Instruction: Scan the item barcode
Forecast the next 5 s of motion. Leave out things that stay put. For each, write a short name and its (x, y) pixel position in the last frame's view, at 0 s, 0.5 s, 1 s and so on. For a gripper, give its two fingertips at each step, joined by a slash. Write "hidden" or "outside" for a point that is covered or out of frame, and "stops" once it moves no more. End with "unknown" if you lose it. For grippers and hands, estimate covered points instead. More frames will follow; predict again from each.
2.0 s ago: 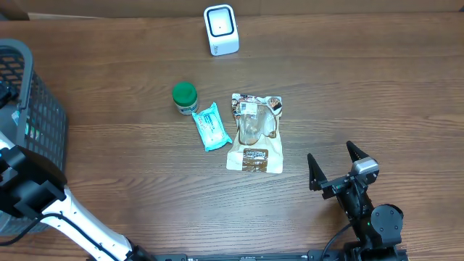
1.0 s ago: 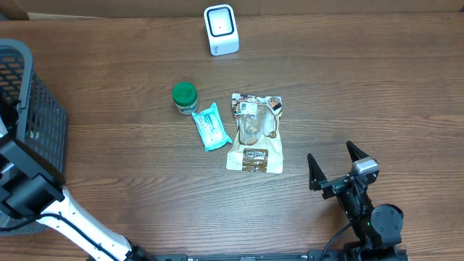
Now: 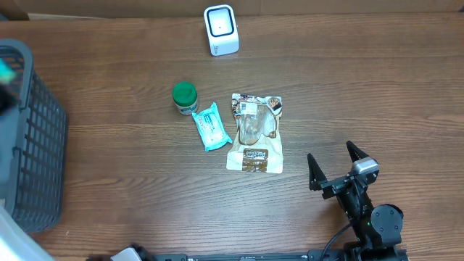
small teal tissue pack: (4, 71) (121, 89) (205, 120) (223, 153) (223, 158) stops
robot's left gripper: (2, 81)/(3, 81) (146, 96)/(147, 96) (201, 117)/(204, 117) (186, 122)/(220, 118) (93, 94)/(135, 78) outside outside outside/(12, 174) (0, 218)/(12, 182) (3, 226)/(13, 191) (9, 228)/(20, 193)

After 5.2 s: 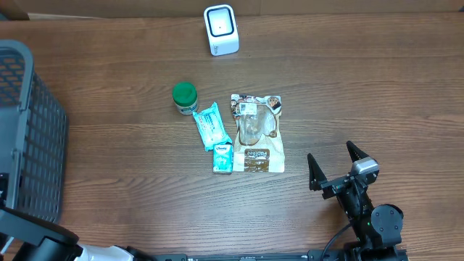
small orange tissue pack: hidden hidden hidden hidden hidden hidden hidden (69, 49) hidden (227, 130) (229, 132)
grey plastic basket: (28, 138) (30, 149) stops
robot's left gripper: (9, 229)/(19, 194) outside/(7, 205) outside outside outside outside outside (115, 68)/(115, 68) (207, 113)/(208, 113) (219, 126)/(227, 126) (197, 113)/(233, 115)

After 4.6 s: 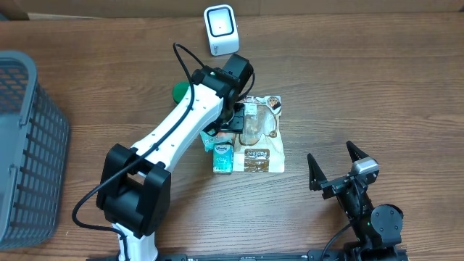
robot's left gripper: (212, 126)/(236, 127) (185, 96)/(224, 97) (67, 84)/(102, 82) (37, 90)/(89, 82) stops

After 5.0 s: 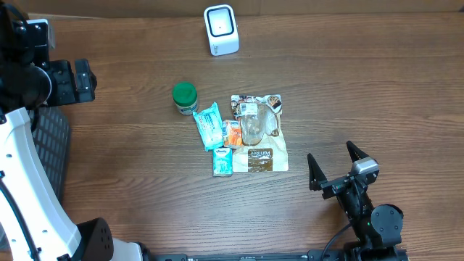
robot's right gripper: (310, 155)/(346, 142) (310, 155)/(346, 142) (310, 155)/(346, 142) (310, 155)/(346, 142) (310, 155)/(346, 142) (310, 155)/(346, 142) (310, 155)/(346, 142) (306, 157)/(340, 142) (304, 156)/(337, 137) (301, 134)/(335, 123) (297, 140)/(328, 133)

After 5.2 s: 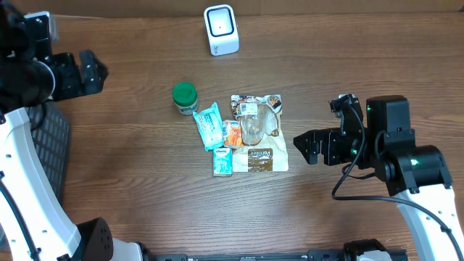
robot's left gripper: (57, 82)/(101, 72) (179, 78)/(179, 78) (233, 108)/(233, 108) (246, 130)/(246, 130) (249, 140)/(249, 139) (248, 145)/(248, 145) (247, 145)/(248, 145) (247, 145)/(248, 145) (247, 146)/(247, 146) (247, 146)/(247, 146) (229, 121)/(229, 121)
robot's right gripper: (296, 142)/(327, 137) (306, 138)/(317, 136) (308, 131)/(314, 131) (307, 131)/(312, 131) (307, 131)/(312, 131) (307, 130)/(309, 130) (286, 131)/(294, 132) (284, 139)/(293, 142) (261, 131)/(270, 135) (259, 133)/(259, 133) (261, 134)/(261, 135)

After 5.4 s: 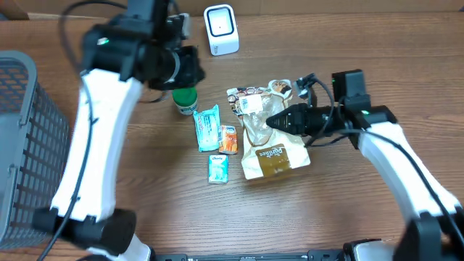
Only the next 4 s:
beige and brown food pouch: (268, 129) (277, 113) (287, 97) (284, 68) (271, 31) (253, 20) (243, 23) (240, 25) (248, 34)
robot's left gripper: (192, 76)/(195, 76) (98, 94)/(112, 90) (66, 88)/(109, 82) stops
robot's right gripper: (269, 123)/(269, 123) (287, 127)/(287, 127) (288, 114)/(288, 114) (282, 42)/(282, 42) outside (244, 12)/(245, 12) (240, 17)/(240, 17) (243, 16)/(243, 16) (249, 27)/(249, 27)

